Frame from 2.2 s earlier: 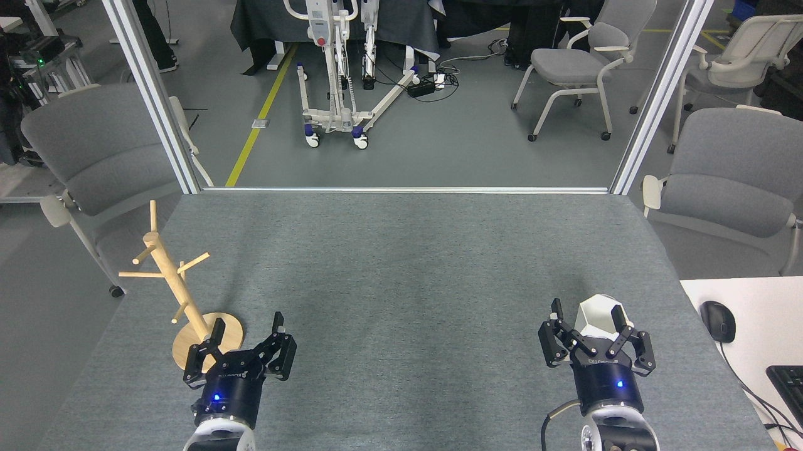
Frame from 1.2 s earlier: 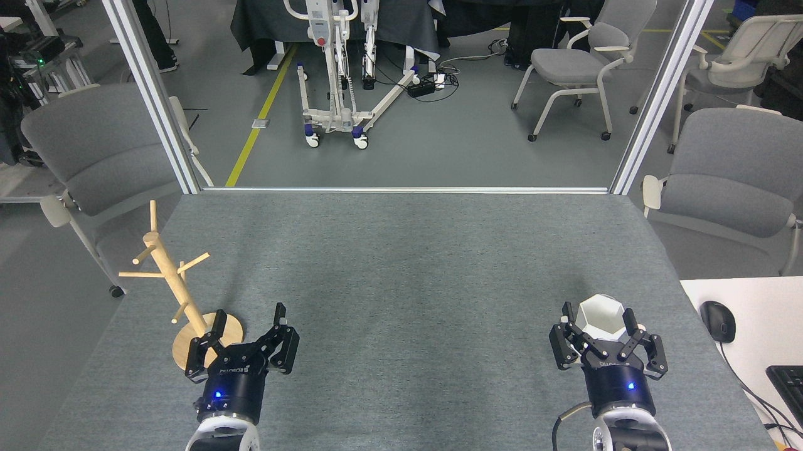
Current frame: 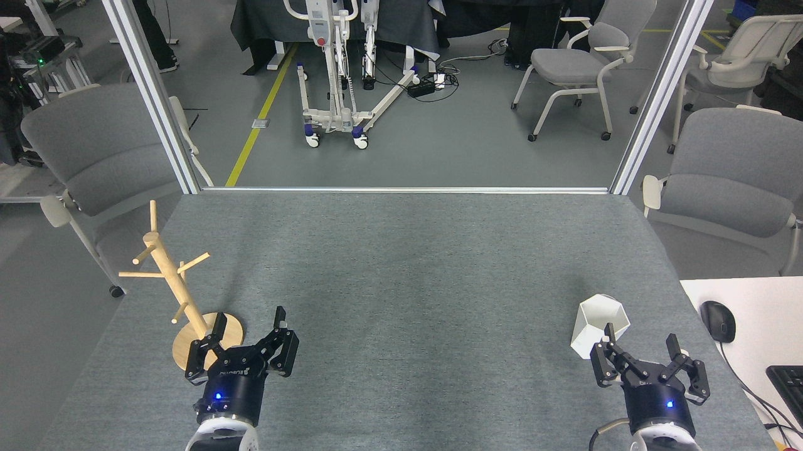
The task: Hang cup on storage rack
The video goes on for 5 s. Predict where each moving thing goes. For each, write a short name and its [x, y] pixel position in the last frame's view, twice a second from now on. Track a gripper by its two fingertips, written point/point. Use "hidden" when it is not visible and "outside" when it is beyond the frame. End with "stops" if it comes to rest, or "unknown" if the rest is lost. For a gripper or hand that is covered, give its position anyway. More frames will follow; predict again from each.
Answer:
robot's right gripper: [669, 337]/[612, 329] [666, 342]/[611, 332] [651, 339]/[598, 330] [641, 335]/[588, 327] [630, 339]/[579, 333] [628, 336]/[577, 330] [628, 334]/[578, 328] [630, 332]/[579, 327] [630, 325]/[579, 319] [634, 324]/[583, 318] [637, 325]/[587, 319]

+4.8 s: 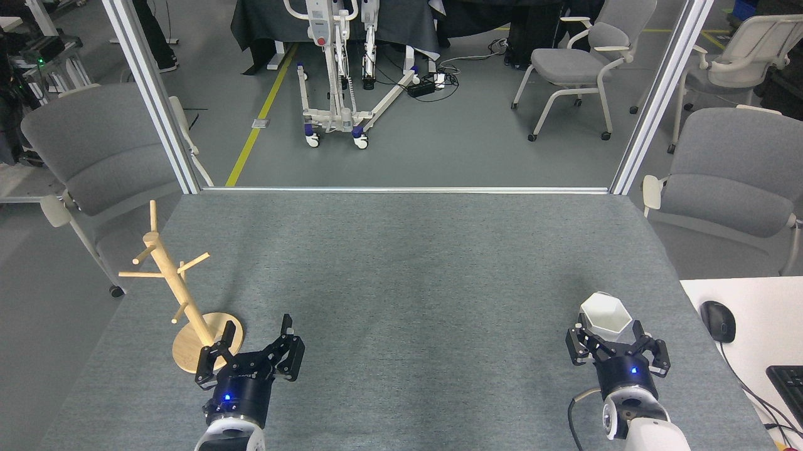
white hexagonal cup: [601, 323] [601, 323] [601, 323] [600, 323] [597, 323] [596, 323] [596, 323] [596, 322] [589, 304] [598, 243] [515, 227]
robot's left gripper: [236, 320]/[287, 315] [237, 322]/[288, 316] [238, 321]/[289, 315] [239, 319]/[290, 313] [238, 319]/[289, 313] [238, 320]/[288, 314] [238, 320]/[289, 314] [241, 320]/[292, 314] [242, 317]/[293, 313] [300, 322]/[352, 341] [387, 280]/[435, 317]
robot's right gripper: [636, 325]/[585, 320] [637, 327]/[586, 322] [634, 323]/[583, 321] [634, 318]/[584, 317] [625, 313]/[576, 313] [621, 312]/[573, 312] [621, 312]/[574, 311] [617, 309]/[578, 308] [584, 298]/[581, 298] [612, 219]/[612, 219] [513, 194]/[513, 194]

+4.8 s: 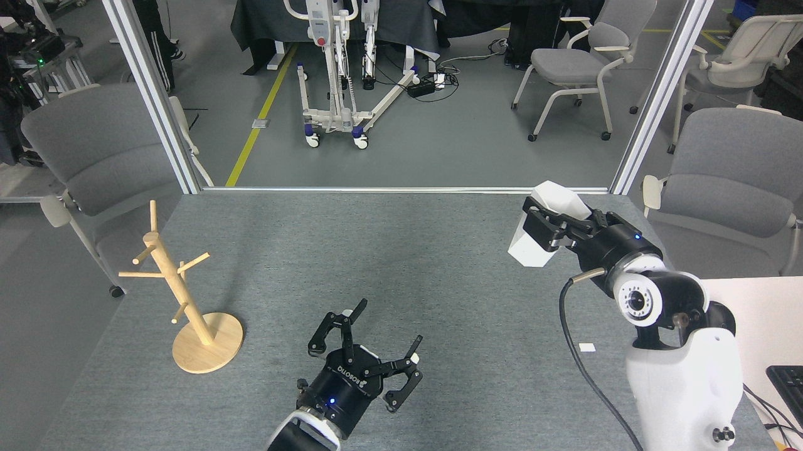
white hexagonal cup: [546, 224] [472, 230] [452, 241] [442, 249] [436, 254] [427, 259] [419, 263] [419, 263] [416, 269] [416, 280] [398, 316]
robot's left gripper: [370, 303]/[419, 337] [393, 256]/[439, 293] [406, 266]/[447, 307] [411, 262]/[452, 304] [412, 254]/[450, 295] [410, 251]/[447, 291] [421, 259]/[440, 279] [429, 273]/[429, 273] [427, 276]/[427, 276] [429, 285]/[429, 285] [420, 320]/[420, 320]
robot's right gripper: [552, 204]/[552, 204] [475, 208]/[475, 208] [454, 219]/[454, 219] [444, 229]/[444, 229] [438, 232]/[438, 232] [426, 237]/[426, 237] [422, 244]/[422, 244] [421, 244]/[421, 244] [445, 247]/[394, 250] [446, 247]/[394, 249] [470, 199]/[416, 197]

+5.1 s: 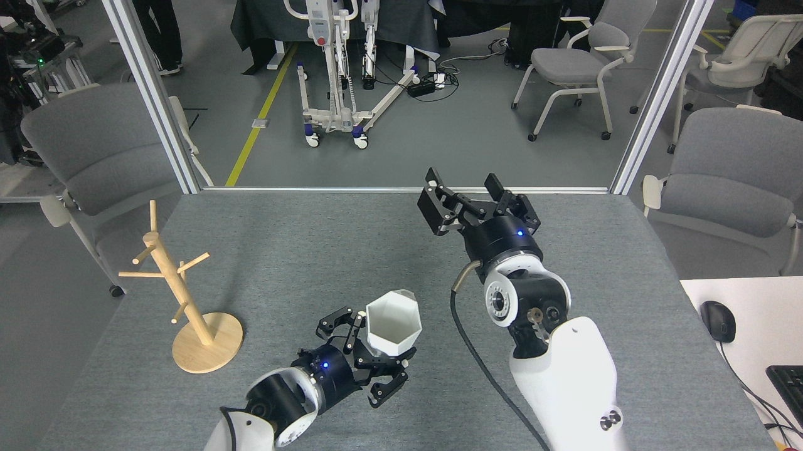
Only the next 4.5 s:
white hexagonal cup: [393, 326] [265, 389] [122, 397] [75, 339] [81, 313] [102, 304] [122, 302] [137, 303] [150, 311] [147, 313]
robot's left gripper: [406, 329]/[406, 329] [279, 397]/[279, 397] [126, 393]/[126, 393] [73, 322]/[73, 322] [103, 309]/[103, 309] [120, 300]/[120, 300] [136, 298]/[136, 298] [129, 296]/[173, 313] [133, 302]/[184, 320] [144, 332]/[193, 345]
robot's right gripper: [490, 182]/[436, 177] [613, 185]/[559, 173] [632, 292]/[577, 285] [634, 304]/[578, 300] [632, 310]/[577, 306] stops

